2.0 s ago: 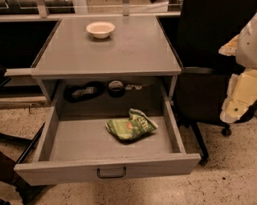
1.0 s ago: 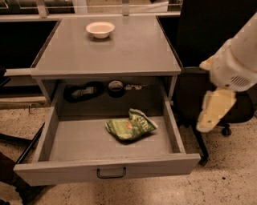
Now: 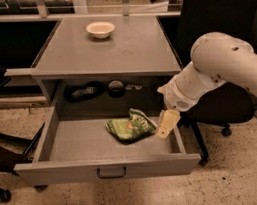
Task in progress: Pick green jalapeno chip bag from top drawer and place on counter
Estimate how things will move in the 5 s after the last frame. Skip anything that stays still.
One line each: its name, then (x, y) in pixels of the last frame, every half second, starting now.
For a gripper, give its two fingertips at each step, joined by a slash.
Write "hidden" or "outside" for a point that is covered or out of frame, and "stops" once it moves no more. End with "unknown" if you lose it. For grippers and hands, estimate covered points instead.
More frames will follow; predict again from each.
robot gripper: (159, 137)/(158, 90) (164, 130)/(165, 78) (180, 120)/(187, 57) (175, 122)/(182, 59) (157, 131)/(161, 72) (145, 135)/(149, 84) (139, 132)/(143, 83) (132, 126)/(138, 82) (137, 129)/(142, 87) (138, 131)/(143, 92) (136, 135)/(139, 97)

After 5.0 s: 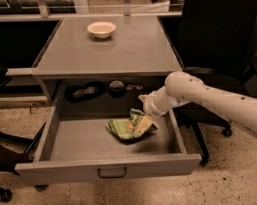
green jalapeno chip bag: (132, 126) (131, 127) (131, 125) (134, 123) (139, 120) (141, 117) (141, 113) (136, 81) (131, 57) (129, 54) (121, 44)
robot gripper: (136, 135)/(139, 97) (129, 134)/(130, 103) (126, 129)/(127, 109) (127, 123)/(129, 112) (130, 120)/(132, 110) (131, 116)/(133, 106) (131, 112)/(133, 102) (125, 80)/(127, 69) (121, 55)/(123, 44) (119, 52)/(122, 42) (112, 43)/(114, 33)

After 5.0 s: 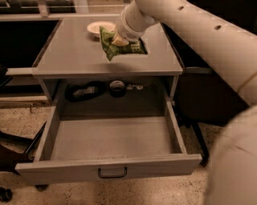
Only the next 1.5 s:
green jalapeno chip bag: (121, 44) (119, 46) (120, 41) (126, 50)
robot gripper: (112, 43)/(114, 33) (111, 43)/(113, 34) (112, 38)/(114, 30) (111, 45)/(113, 28)

